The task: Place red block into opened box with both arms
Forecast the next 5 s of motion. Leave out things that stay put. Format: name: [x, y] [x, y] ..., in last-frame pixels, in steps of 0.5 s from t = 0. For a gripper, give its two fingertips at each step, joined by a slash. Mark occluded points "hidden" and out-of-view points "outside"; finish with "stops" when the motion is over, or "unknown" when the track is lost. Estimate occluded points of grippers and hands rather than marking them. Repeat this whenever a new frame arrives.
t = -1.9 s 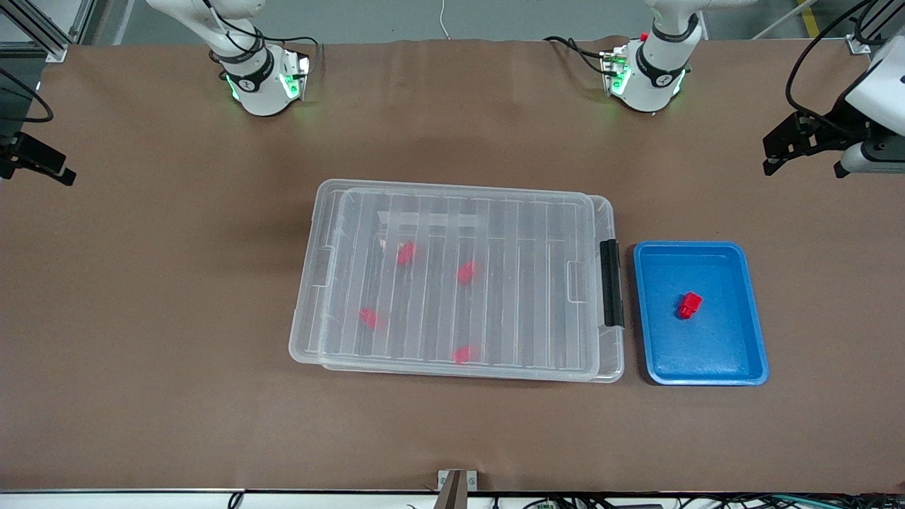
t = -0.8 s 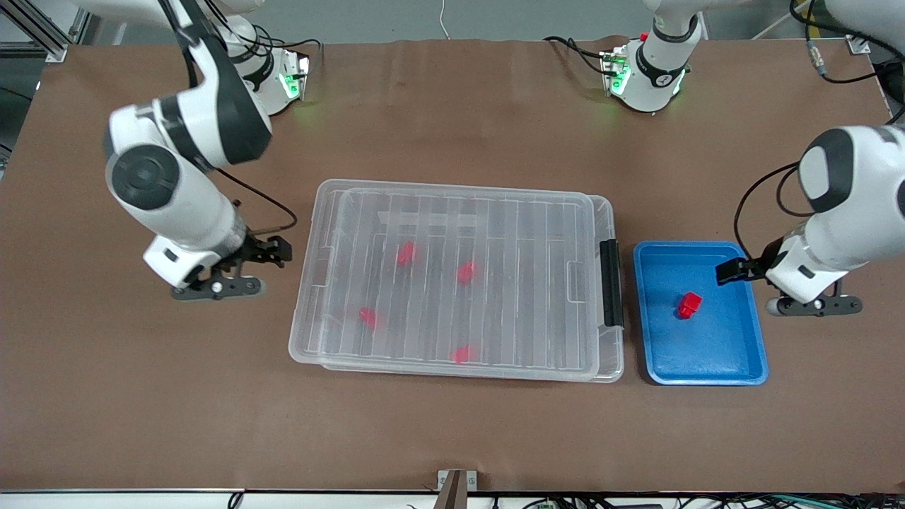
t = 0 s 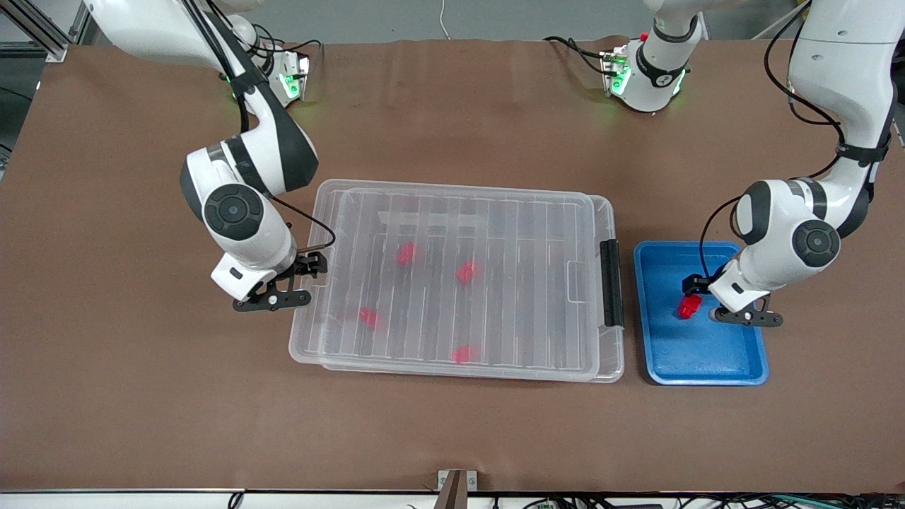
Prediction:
red block: [689, 305] [689, 305] [693, 309] [718, 298] [671, 269] hidden hidden hidden hidden hidden hidden
clear plastic box lid: [450, 279] [443, 279] [443, 279] [421, 280] [390, 279] [376, 278] [365, 277] stops
robot's left gripper: [688, 294]/[721, 297] [679, 302]/[708, 305] [685, 307]/[699, 309] [711, 298]/[727, 300] [662, 260]/[680, 263] [613, 256]/[631, 259] [568, 264]/[584, 267] [543, 269]/[558, 271] [540, 275]/[554, 275] [538, 287]/[551, 286] [530, 293]/[560, 290]
robot's right gripper: [267, 278]/[312, 274] [260, 280]/[305, 275] [263, 281]/[308, 278] [237, 284]/[283, 283] [203, 290]/[250, 285] [182, 297]/[229, 289] [171, 299]/[219, 290] [122, 274]/[178, 274] [52, 208]/[105, 217] [35, 196]/[87, 207] [36, 196]/[89, 206]

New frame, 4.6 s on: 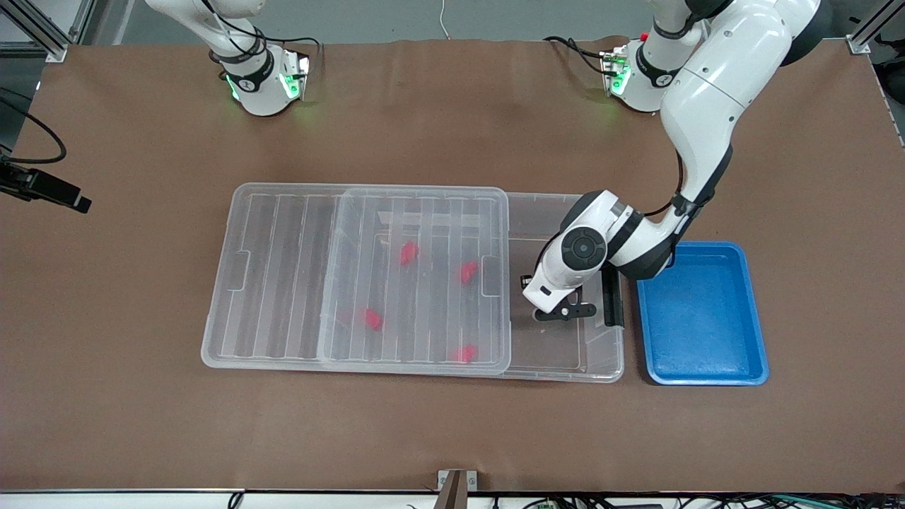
clear plastic box lid: [361, 277] [361, 277] [361, 277] [361, 277] [361, 277] [361, 277] [361, 277] [365, 277] [394, 277] [429, 278] [450, 279]
robot's left gripper: [537, 287]/[551, 286] [530, 295]/[562, 291] [540, 291]/[583, 287] [610, 282]/[663, 275] [727, 256]/[789, 248] [801, 192]/[869, 186] [831, 156]/[898, 152] [820, 157]/[887, 154] stops
robot's right gripper: [34, 196]/[87, 207] [36, 196]/[89, 206] [36, 196]/[88, 206] [36, 195]/[88, 206] [35, 199]/[87, 206] [115, 263]/[125, 261] [184, 286]/[185, 286] [214, 286]/[214, 285] [246, 283]/[247, 283] [284, 284]/[284, 284] [307, 283]/[307, 283]

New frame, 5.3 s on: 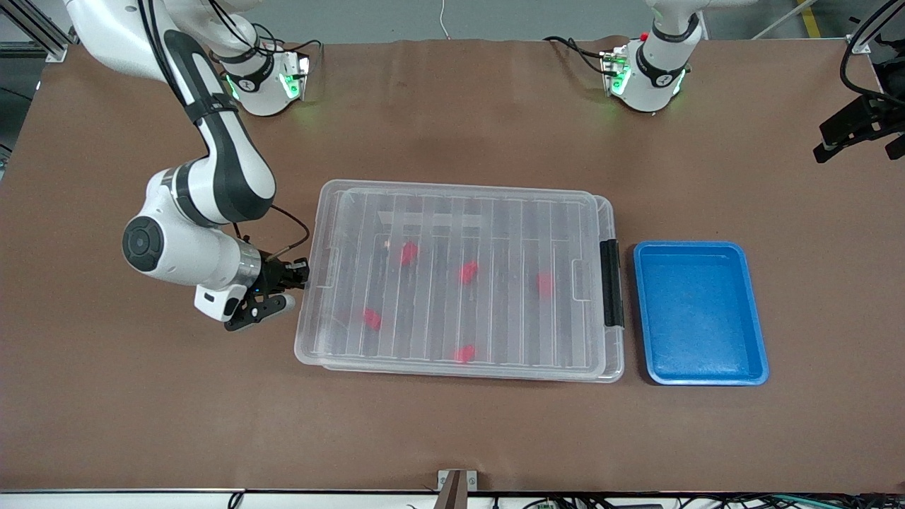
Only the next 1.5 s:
robot's right gripper: [305, 284]/[307, 283] [218, 287]/[248, 280] [87, 216]/[135, 214] [18, 167]/[77, 170]

